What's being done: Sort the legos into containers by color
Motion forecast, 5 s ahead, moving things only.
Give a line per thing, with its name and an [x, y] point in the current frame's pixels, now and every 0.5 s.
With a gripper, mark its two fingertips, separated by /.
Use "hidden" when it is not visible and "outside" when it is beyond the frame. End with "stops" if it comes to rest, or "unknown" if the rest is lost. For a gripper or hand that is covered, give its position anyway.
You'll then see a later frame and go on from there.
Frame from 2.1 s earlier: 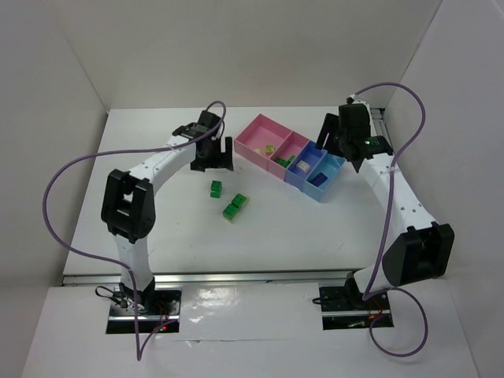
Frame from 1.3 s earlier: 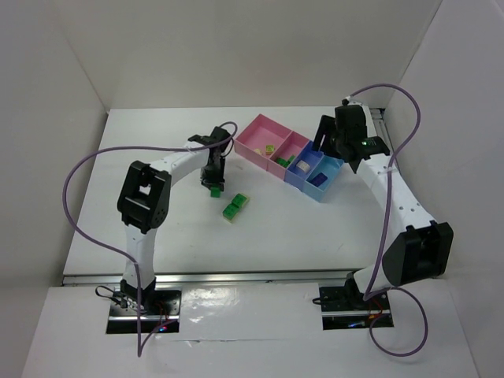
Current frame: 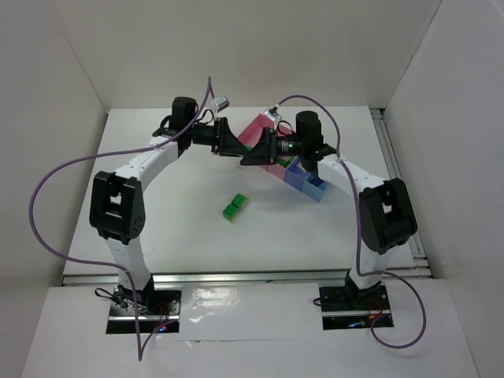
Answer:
small green brick: [247, 150] [244, 148] [248, 148] [264, 151] [278, 150] [294, 152] [295, 152] [295, 152] [295, 152] hidden hidden
small green brick: [246, 158] [260, 157] [280, 156] [289, 155] [292, 154] [288, 156] [288, 156] [288, 156] [288, 156] [288, 156] hidden
green rounded brick: [239, 201] [239, 201] [239, 201] [239, 201] [239, 201] [239, 201] [239, 201] [239, 201] [234, 196] [235, 177] [238, 156]
green square brick: [230, 212] [230, 212] [230, 212] [230, 212] [230, 212] [230, 212] [230, 212] [230, 212] [229, 207] [228, 189] [229, 173]
green flat brick: [235, 208] [235, 208] [235, 208] [235, 208] [235, 208] [235, 208] [235, 208] [235, 208] [232, 202] [233, 184] [235, 166]
lime rounded brick: [232, 215] [232, 215] [232, 215] [232, 215] [232, 215] [232, 215] [232, 215] [231, 215] [230, 211] [233, 192] [239, 174]
lime rounded brick: [243, 202] [243, 202] [243, 202] [243, 202] [243, 202] [243, 202] [243, 202] hidden hidden hidden [246, 155]
robot's left gripper: [247, 155]/[248, 154] [240, 151]/[241, 150] [253, 152]/[256, 151] [258, 152]/[262, 151] [279, 150]/[283, 149] [281, 155]/[296, 150] [228, 170]/[250, 172] [224, 204]/[242, 209] [234, 198]/[238, 199] [224, 164]/[227, 164] [237, 157]/[238, 156]
robot's right gripper: [240, 162]/[243, 163] [247, 164]/[251, 165] [279, 149]/[287, 151] [281, 151]/[297, 155] [317, 133]/[335, 139] [326, 146]/[344, 152] [305, 156]/[323, 161] [292, 162]/[310, 166] [293, 164]/[311, 168] [267, 176]/[281, 177] [237, 180]/[245, 179]

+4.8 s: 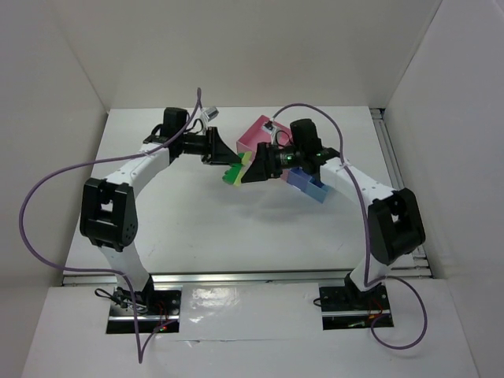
green rounded brick: [239, 159] [236, 150] [234, 149] [230, 149] [226, 152] [229, 154] [232, 154] [227, 151] [219, 147] [221, 151] [223, 146]
green square brick: [230, 176] [227, 168] [226, 167] [222, 167] [219, 170] [221, 172] [224, 172] [220, 170] [213, 166] [216, 169] [218, 164]
green flat brick: [236, 169] [234, 160] [232, 160] [227, 159] [224, 161] [227, 164] [229, 164] [225, 162] [218, 158] [221, 160] [223, 156]
lime rounded brick: [239, 177] [237, 168] [240, 167] [250, 164] hidden hidden hidden hidden [256, 135] [256, 135] hidden
lime rounded brick: [247, 158] [244, 149] [242, 148] [237, 147] [233, 150] [236, 154] [238, 155] [240, 154] [246, 151] [261, 129] hidden
robot's left gripper: [236, 162]/[238, 161] [236, 154]/[237, 153] [234, 153]/[235, 152] [229, 152]/[229, 151] [223, 157]/[225, 155] [227, 157]/[228, 156] [231, 160]/[231, 159] [231, 159]/[231, 157] [219, 153]/[220, 151] [220, 157]/[221, 156] [222, 153]/[223, 151]
robot's right gripper: [242, 179]/[250, 178] [234, 173]/[237, 173] [235, 172]/[238, 173] [251, 160]/[257, 161] [256, 135]/[272, 138] [254, 140]/[265, 143] [234, 154]/[239, 155] [234, 154]/[236, 155] [244, 148]/[248, 150] [252, 123]/[268, 128] [252, 147]/[262, 148]

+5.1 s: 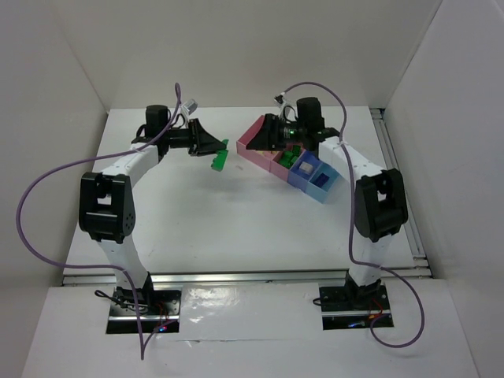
green rounded brick: [224, 145] [226, 142] [226, 142] [233, 139] [266, 139] [295, 149] [296, 150] [296, 150] hidden hidden hidden
green square brick: [218, 163] [220, 159] [227, 160] [248, 156] [293, 147] [320, 147] [315, 153] [295, 159] [278, 165] [275, 165] [265, 162]
green flat brick: [223, 155] [224, 153] [231, 154] [253, 151] [297, 143] [322, 143] [318, 149] [301, 153] [286, 158] [283, 159] [282, 158]
robot's left gripper: [223, 150]/[224, 149] [226, 147]/[227, 145] [226, 145]/[226, 144] [228, 145]/[228, 143] [270, 141]/[272, 140] [286, 155]/[289, 154] [284, 154]/[292, 150] [277, 159]/[277, 154] [281, 163]/[281, 160] [279, 167]/[279, 165] [275, 166]/[275, 165]
robot's right gripper: [246, 147]/[255, 149] [220, 166]/[224, 165] [220, 165]/[222, 165] [237, 166]/[241, 166] [299, 151]/[307, 152] [320, 152]/[329, 154] [318, 157]/[327, 160] [291, 167]/[296, 168] [278, 173]/[282, 174] [275, 172]/[279, 172] [274, 171]/[278, 172]

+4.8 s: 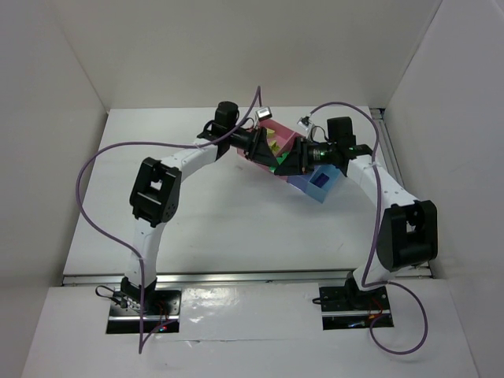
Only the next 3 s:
green square brick: [274, 165] [254, 158] [240, 154] [247, 144] [269, 151] [283, 156] [284, 158]
green flat brick: [283, 158] [281, 157] [287, 159] [291, 156] stops
robot's left gripper: [278, 167]/[278, 167] [257, 161]/[257, 160] [236, 157]/[239, 156] [245, 143]/[249, 143] [266, 150]/[269, 150] [281, 155]/[285, 155] [280, 151]/[295, 149]
robot's right gripper: [275, 172]/[278, 173] [274, 169]/[278, 170] [284, 167]/[291, 169] [284, 153]/[293, 155] [289, 145]/[306, 149] [320, 145]/[341, 155] [321, 145]/[344, 158]

